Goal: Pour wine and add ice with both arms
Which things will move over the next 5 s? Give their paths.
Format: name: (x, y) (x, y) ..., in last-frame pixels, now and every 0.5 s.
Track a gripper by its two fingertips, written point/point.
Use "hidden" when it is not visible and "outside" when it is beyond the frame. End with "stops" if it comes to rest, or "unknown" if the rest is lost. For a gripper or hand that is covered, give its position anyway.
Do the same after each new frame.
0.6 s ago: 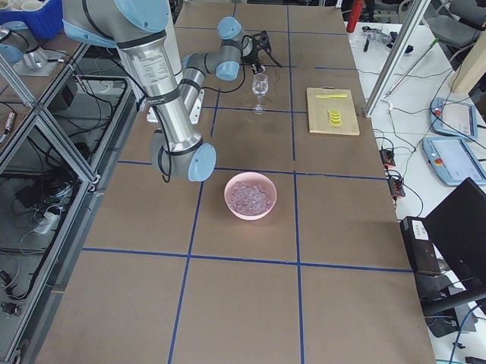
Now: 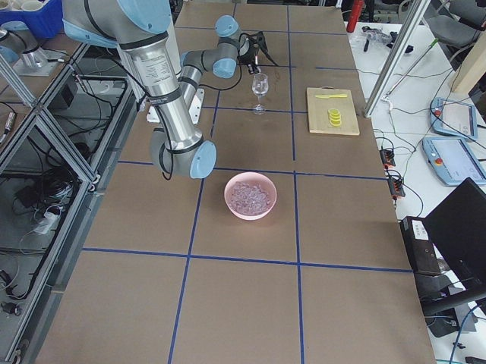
clear ice cube: (255, 74) (256, 75) (258, 77) (259, 82) (259, 88) stops
robot's right gripper: (256, 69)/(257, 73) (255, 68)/(256, 72) (254, 63)/(257, 74) (254, 63)/(257, 78) (268, 81)/(271, 95) (283, 120)/(292, 134) (286, 167)/(298, 184) (263, 214)/(269, 237) (250, 230)/(254, 255) stops

